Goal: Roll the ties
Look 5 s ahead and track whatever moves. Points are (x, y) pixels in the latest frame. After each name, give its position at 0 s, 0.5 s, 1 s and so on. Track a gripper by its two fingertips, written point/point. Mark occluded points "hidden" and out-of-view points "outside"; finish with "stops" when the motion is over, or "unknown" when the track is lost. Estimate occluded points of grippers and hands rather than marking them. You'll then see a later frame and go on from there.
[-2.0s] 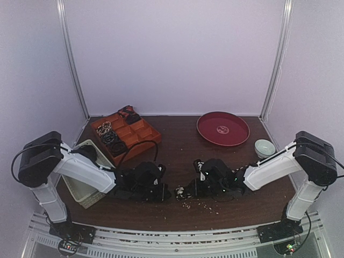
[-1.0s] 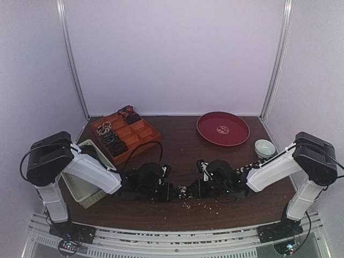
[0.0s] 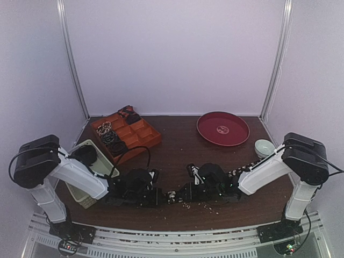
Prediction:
left gripper: (167, 199)/(167, 196) (172, 197)/(172, 194) (181, 194)/(180, 190) (183, 192)/(183, 188) (184, 193)/(183, 188) (185, 193)/(184, 189) (183, 193)/(183, 188) (180, 193)/(180, 189) (180, 193)/(180, 189) (181, 193)/(181, 188) (184, 192)/(184, 188)
right gripper: (177, 197)/(176, 192) (181, 195)/(180, 190) (185, 193)/(185, 188) (189, 192)/(188, 187) (188, 193)/(187, 188) (189, 193)/(187, 188) (188, 193)/(187, 188) (183, 196)/(182, 191) (184, 195)/(183, 190) (186, 194)/(185, 189) (189, 192)/(188, 187)

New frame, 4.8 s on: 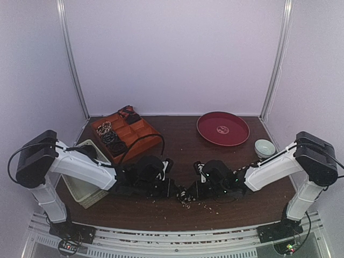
left gripper: (182, 192)/(182, 188) (187, 192)/(187, 188) (190, 192)/(190, 188) (183, 193)/(183, 190) (176, 194)/(175, 191) (178, 197)/(177, 193) (180, 199)/(180, 194) (176, 210)/(183, 197) (177, 213)/(189, 197) stops
right gripper: (187, 194)/(186, 190) (192, 191)/(189, 185) (193, 190)/(190, 183) (191, 193)/(189, 187) (188, 196)/(186, 190) (184, 198)/(182, 193) stops

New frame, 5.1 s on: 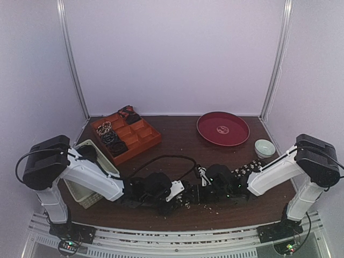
left gripper: (175, 211)/(188, 197) (160, 211)/(168, 203) (166, 208)/(173, 199) (168, 207)/(174, 199) (165, 206)/(168, 201) (167, 208)/(168, 204) (168, 207)/(169, 203) (174, 204)/(176, 198) (182, 201)/(184, 195) (186, 199)/(188, 193) (187, 197)/(189, 190)
right gripper: (185, 198)/(184, 192) (183, 198)/(182, 192) (183, 198)/(182, 192) (184, 199)/(183, 193) (182, 200)/(181, 194) (178, 201)/(177, 195) (179, 201)/(178, 195) (183, 199)/(181, 194) (189, 197)/(188, 191) (196, 195)/(195, 188) (200, 193)/(198, 185)

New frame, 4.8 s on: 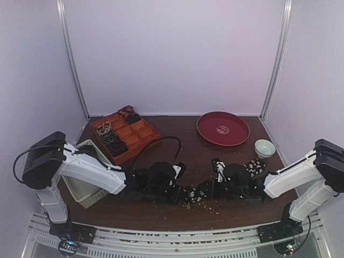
left gripper: (188, 198)/(189, 191) (187, 195)/(188, 190) (186, 193)/(187, 188) (180, 195)/(183, 190) (170, 202)/(177, 195) (170, 205)/(180, 197) (176, 207)/(187, 196) (180, 206)/(193, 195) (182, 206)/(194, 195) (179, 205)/(191, 195) (169, 204)/(179, 196)
right gripper: (200, 192)/(198, 185) (200, 193)/(197, 186) (199, 194)/(197, 187) (196, 195)/(194, 188) (192, 197)/(190, 190) stops

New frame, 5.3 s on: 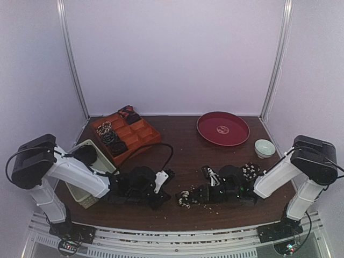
black floral tie: (219, 187) (219, 187) (220, 186) (221, 186) (219, 186) (219, 186) (220, 185) (221, 185) (221, 186) (215, 187) (205, 188)
left gripper: (163, 204)/(171, 197) (168, 205)/(175, 199) (175, 203)/(182, 197) (178, 201)/(185, 195) (178, 201)/(185, 195) (179, 201)/(186, 194) (182, 199)/(187, 192) (186, 197)/(192, 191) (186, 195)/(191, 189) (174, 196)/(179, 191) (162, 199)/(167, 194)
right gripper: (191, 198)/(190, 191) (191, 198)/(190, 191) (193, 198)/(192, 191) (195, 197)/(193, 190) (192, 197)/(190, 190) (193, 196)/(191, 189) (196, 195)/(193, 188) (199, 190)/(195, 183) (200, 192)/(197, 185) (195, 196)/(193, 189) (185, 196)/(183, 189)

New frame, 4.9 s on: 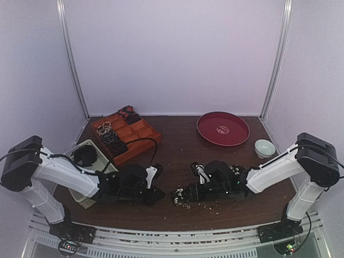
black floral tie: (205, 188) (206, 188) (206, 188) (209, 186) (211, 185) (212, 185) (209, 186) (206, 187) (202, 189) stops
left gripper: (161, 199)/(166, 194) (167, 200)/(171, 195) (172, 202)/(176, 195) (179, 197)/(182, 190) (185, 194)/(188, 187) (186, 193)/(189, 187) (181, 194)/(185, 189) (177, 195)/(180, 192) (183, 192)/(186, 187) (183, 196)/(186, 190) (183, 196)/(186, 190)
right gripper: (184, 197)/(182, 190) (186, 196)/(184, 189) (188, 195)/(185, 188) (194, 193)/(191, 186) (200, 191)/(197, 184) (204, 190)/(201, 183) (202, 191)/(200, 184) (200, 192)/(197, 185) (195, 193)/(192, 186) stops

